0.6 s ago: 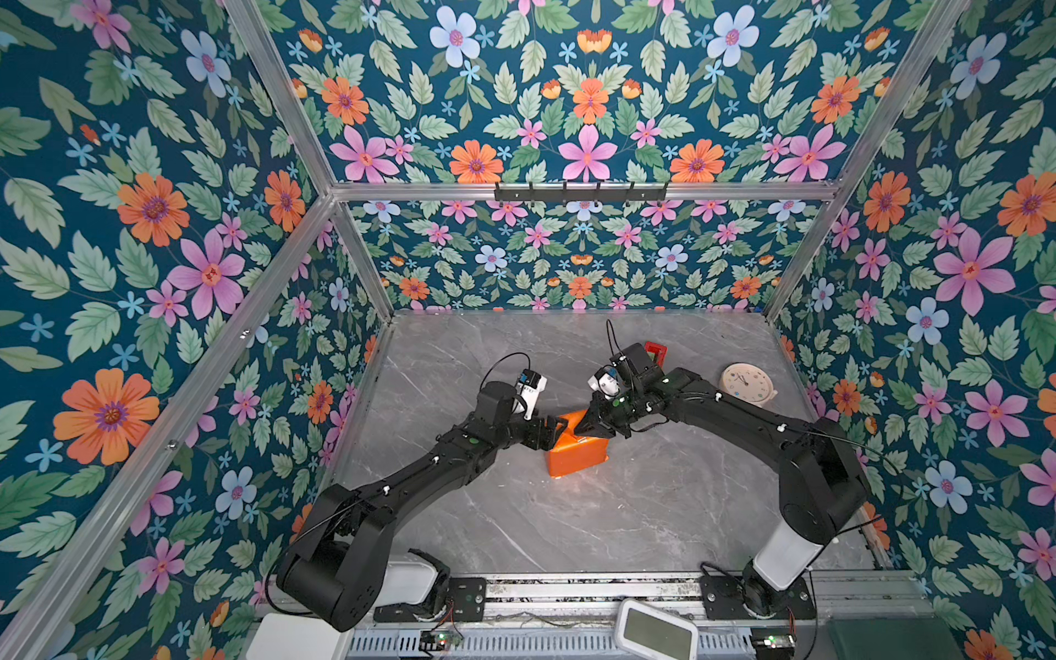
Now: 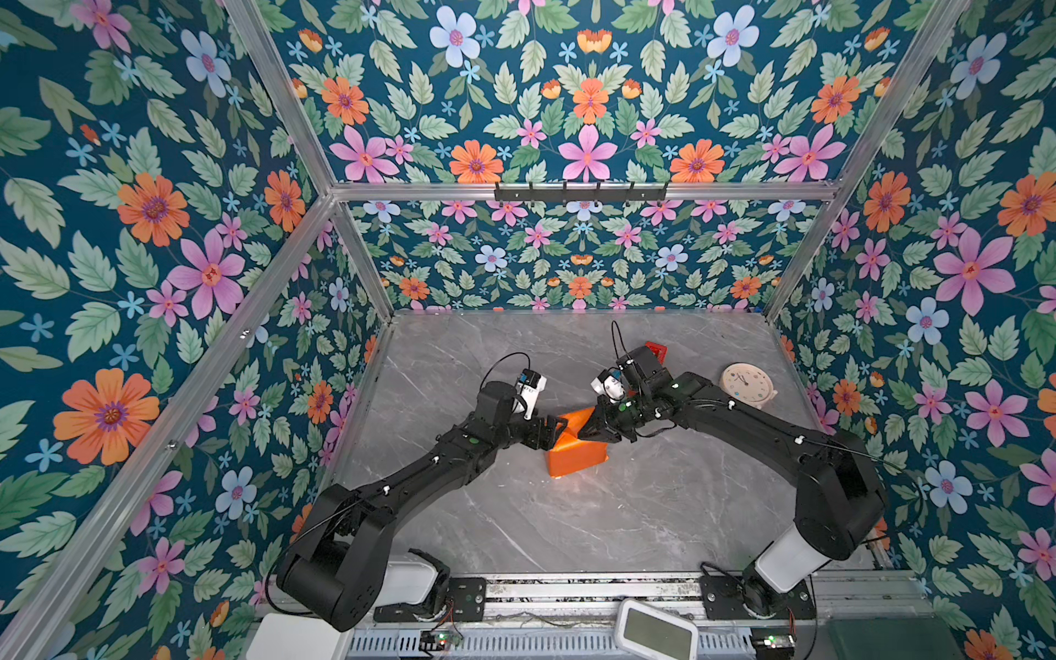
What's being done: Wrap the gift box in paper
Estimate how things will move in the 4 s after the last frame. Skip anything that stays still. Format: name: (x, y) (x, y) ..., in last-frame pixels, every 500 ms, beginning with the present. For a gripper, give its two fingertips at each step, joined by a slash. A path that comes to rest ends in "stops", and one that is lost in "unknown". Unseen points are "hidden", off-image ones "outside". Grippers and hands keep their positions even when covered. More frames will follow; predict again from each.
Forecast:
orange wrapped gift box: (576, 444) (575, 441) (575, 438) (573, 432) (567, 414) (561, 396) stops
robot's left gripper: (539, 413)/(566, 424) (539, 412)/(567, 423) (542, 385)/(572, 395) (502, 386)/(537, 390) (482, 395)/(518, 394) (423, 402)/(467, 393) (406, 409)/(447, 401) (417, 400)/(457, 395) (417, 399)/(458, 395)
robot's right gripper: (579, 435)/(581, 436) (586, 444)/(588, 445) (599, 459)/(601, 459) (573, 429)/(575, 429) (593, 397)/(604, 396) (695, 398)/(740, 403) (721, 415)/(763, 426) (712, 403)/(751, 411) (707, 401)/(746, 408)

